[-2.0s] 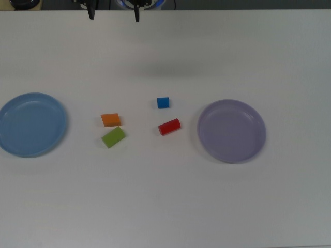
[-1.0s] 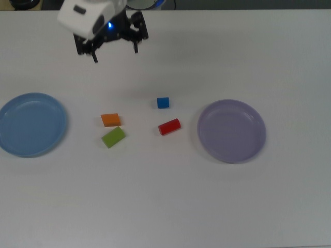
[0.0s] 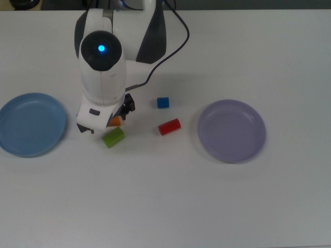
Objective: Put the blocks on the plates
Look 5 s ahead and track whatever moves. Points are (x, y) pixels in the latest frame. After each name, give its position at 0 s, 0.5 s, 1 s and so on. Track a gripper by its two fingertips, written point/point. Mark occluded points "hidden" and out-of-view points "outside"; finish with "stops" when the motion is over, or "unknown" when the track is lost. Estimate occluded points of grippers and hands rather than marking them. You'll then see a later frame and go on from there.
green block: (113, 137) (113, 137) (113, 138) (96, 133) (45, 130) (18, 138) (23, 141) (31, 140) (34, 139) stops
gripper: (93, 130)/(121, 118) (95, 139)/(122, 127) (100, 141)/(120, 132) (85, 134)/(108, 130) (37, 126)/(60, 130) (10, 134)/(32, 140) (12, 132)/(42, 139) (45, 124)/(76, 127) (90, 123)/(120, 121) (95, 123)/(119, 121) (95, 120)/(123, 117)

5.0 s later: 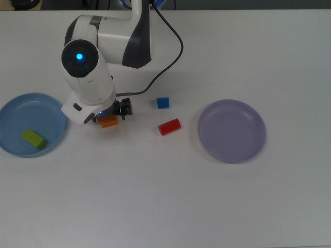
orange block: (108, 120) (109, 122) (76, 115) (47, 123) stops
red cylinder block: (170, 127) (170, 127) (170, 127) (170, 127) (170, 127) (170, 127) (170, 127) (171, 131) (178, 138) (182, 140) (177, 137)
gripper: (95, 120)/(123, 117) (100, 120)/(117, 119) (52, 101)/(70, 101) (38, 120)/(56, 121) (35, 122)/(59, 122) (65, 120)/(97, 116) (141, 120)/(169, 108) (150, 133)/(176, 122) (150, 134)/(176, 123) (160, 132)/(186, 127) (168, 138)/(190, 139)

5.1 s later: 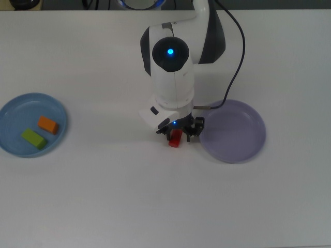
red cylinder block: (176, 137) (171, 136) (179, 137) (232, 124) (227, 128) (222, 128) (216, 128) (211, 129) stops
blue cube block: hidden hidden hidden (163, 103) (163, 103) (163, 103) (163, 103) (163, 103) (162, 103) (172, 102) (201, 109)
gripper: (170, 138)/(188, 139) (162, 139)/(179, 140) (173, 140)/(184, 140) (223, 126)/(234, 125) (222, 130)/(237, 129) (201, 125)/(231, 124) (163, 107)/(193, 109) (146, 104)/(175, 105) (151, 103)/(171, 103) (158, 103)/(170, 103) (206, 106)/(219, 105)

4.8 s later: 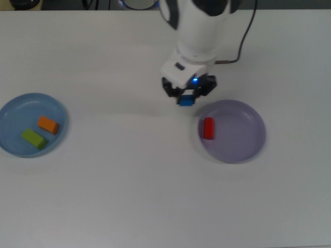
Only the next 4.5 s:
blue cube block: (186, 101) (222, 120) (226, 128) stops
gripper: (180, 102)/(193, 101) (222, 121)/(235, 119) (219, 127)/(238, 124) (199, 118)/(230, 115) (144, 65)/(179, 70) (109, 19)/(147, 26) (99, 16)/(138, 22) (104, 39)/(142, 44) (103, 39)/(142, 42) (105, 39)/(144, 42)

